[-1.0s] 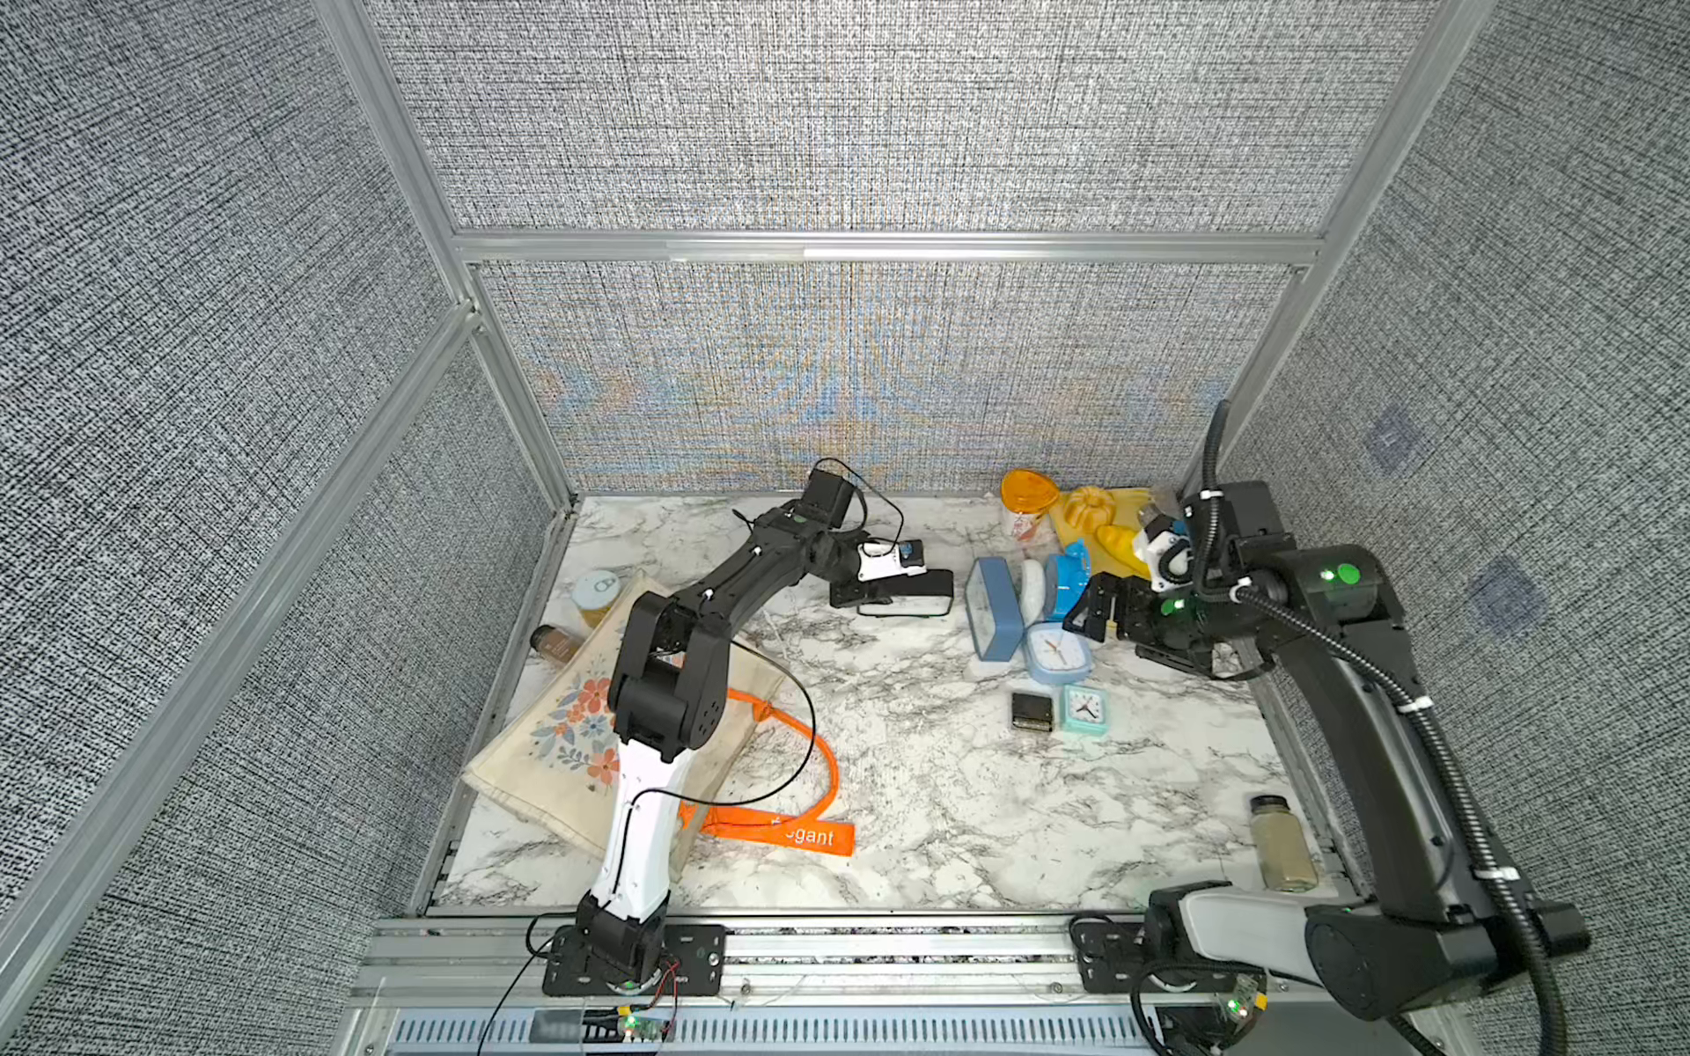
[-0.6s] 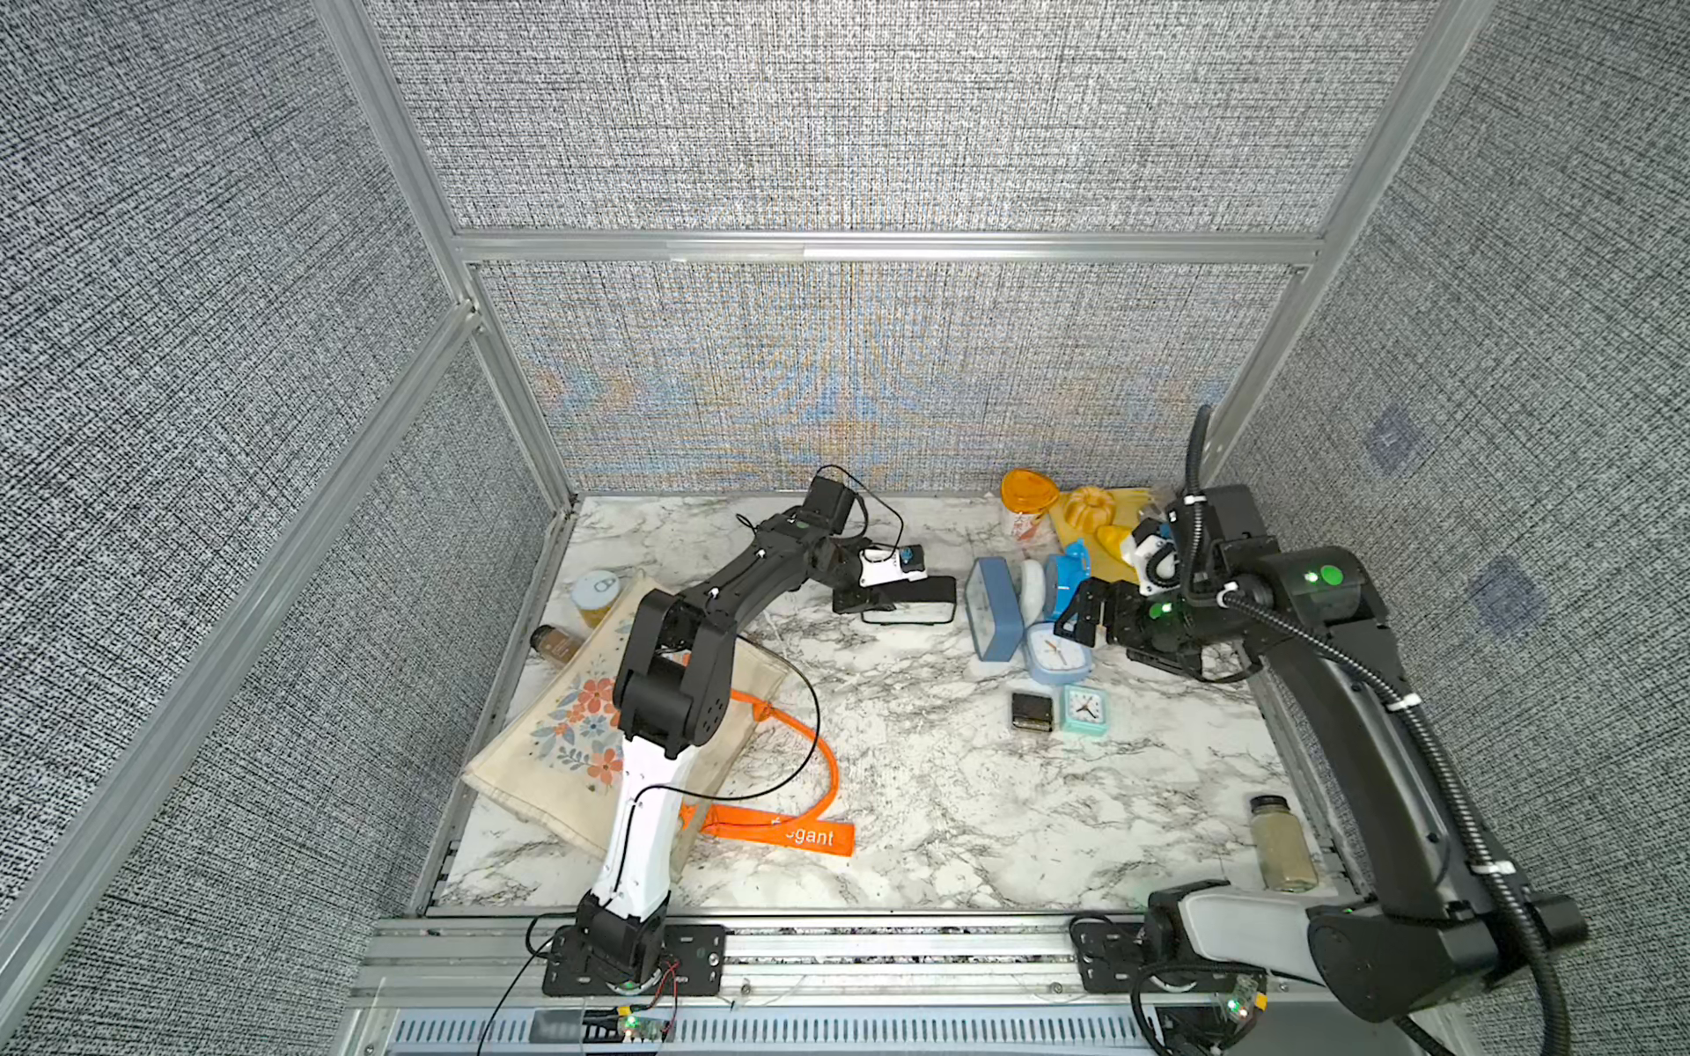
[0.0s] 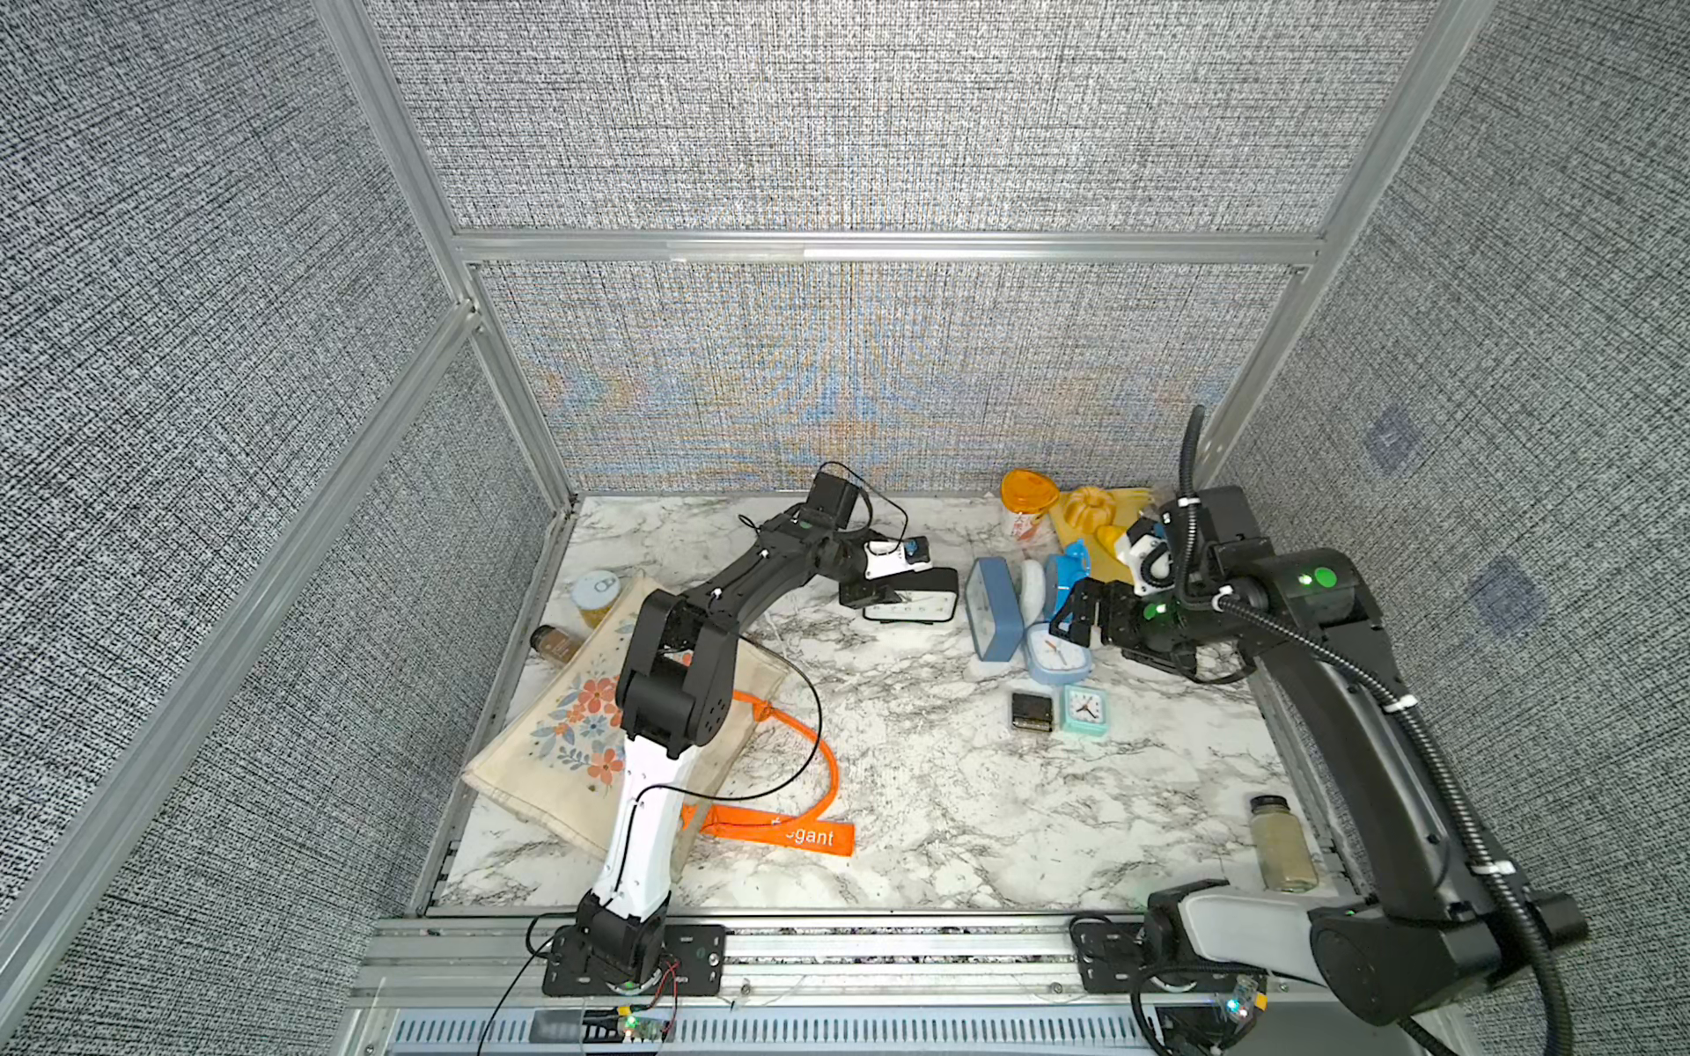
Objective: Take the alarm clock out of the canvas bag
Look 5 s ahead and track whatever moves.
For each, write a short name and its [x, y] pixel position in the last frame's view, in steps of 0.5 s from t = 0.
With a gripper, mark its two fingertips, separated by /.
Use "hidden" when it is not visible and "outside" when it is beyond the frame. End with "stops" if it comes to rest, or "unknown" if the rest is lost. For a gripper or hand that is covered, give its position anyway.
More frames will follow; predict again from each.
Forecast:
floral canvas bag with orange handles: [639, 737] [639, 737] [639, 737] [639, 737] [639, 737] [647, 731] [739, 744] [832, 755] stops
robot's left gripper: [898, 565]/[900, 598] [891, 498]/[900, 538] [701, 378]/[783, 420] [589, 535]/[683, 539] [606, 533]/[698, 539] [605, 538]/[697, 544] [620, 537]/[711, 552] [645, 538]/[731, 557] [623, 541]/[711, 549] [570, 628]/[641, 613] [608, 605]/[676, 602]
robot's right gripper: [1051, 628]/[1121, 650] [1044, 616]/[1116, 632] [889, 621]/[945, 620] [731, 721]/[786, 747] [688, 754]/[722, 788] [713, 749]/[715, 751] [812, 696]/[813, 697] [917, 739]/[919, 740] [954, 621]/[1019, 621] [1100, 652]/[1177, 655] [1084, 651]/[1153, 655]

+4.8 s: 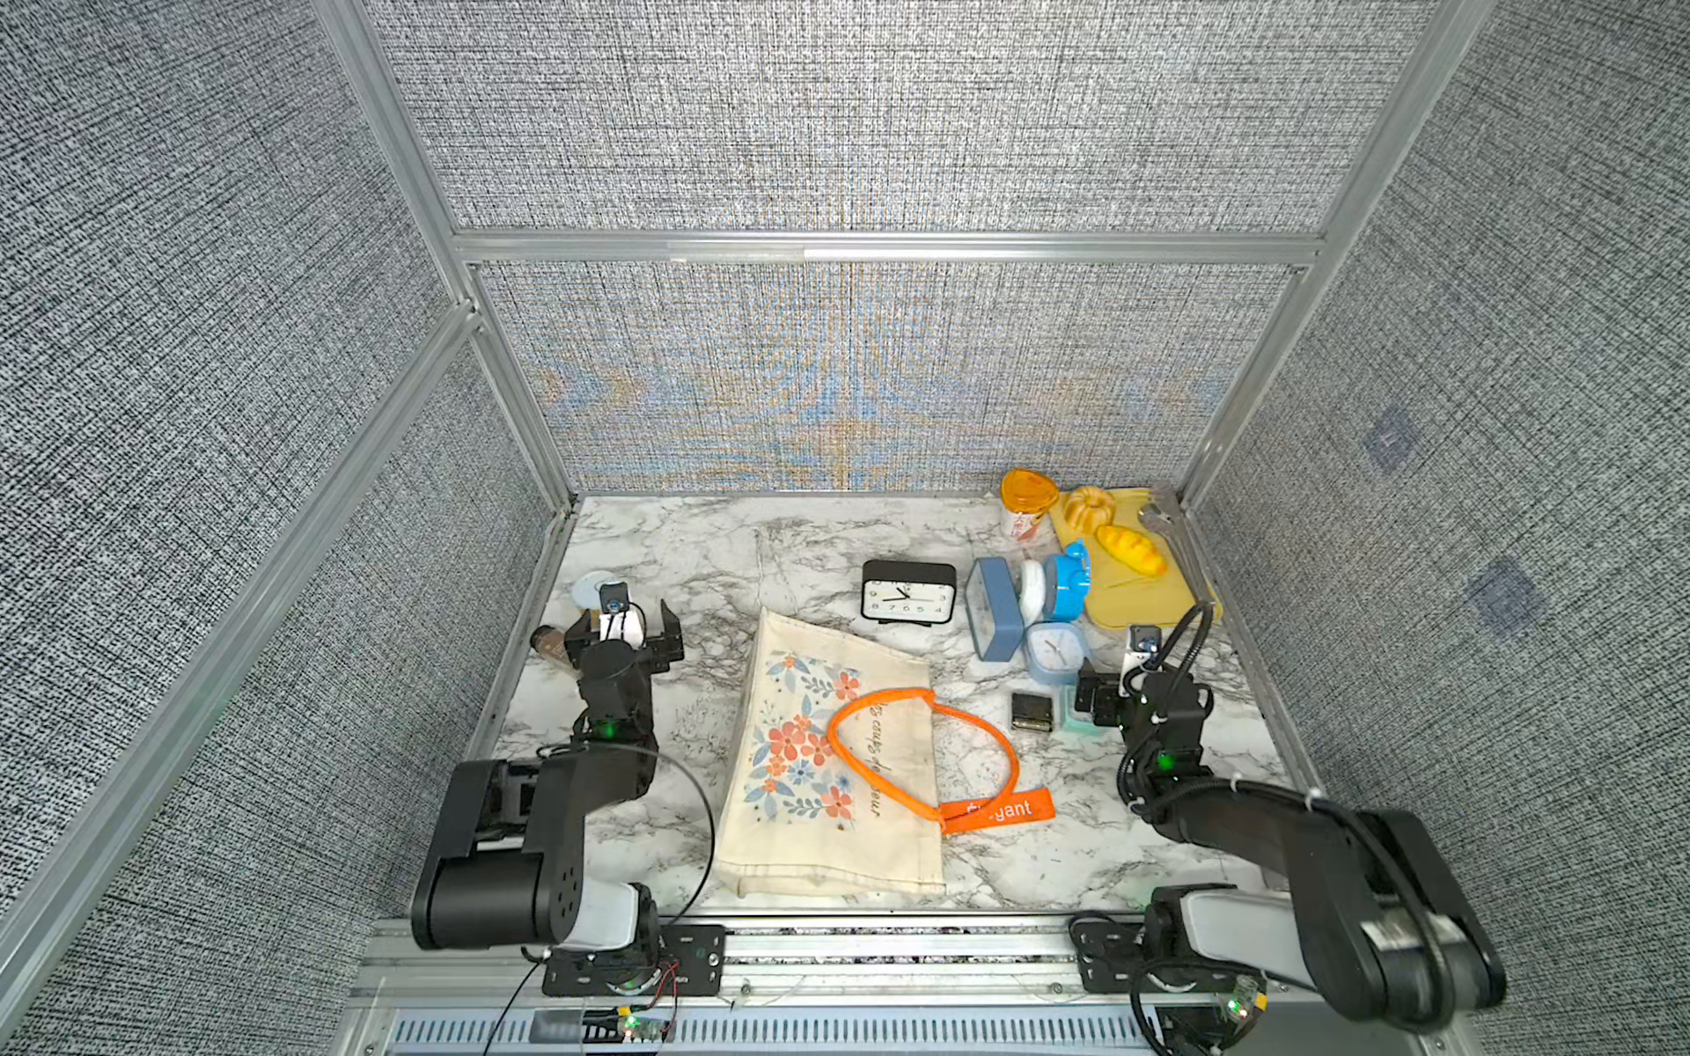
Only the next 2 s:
robot's left gripper: [590, 613]/[660, 604] [604, 568]/[677, 568] [619, 657]/[686, 653] [616, 642]/[684, 640] [624, 635]/[692, 637]

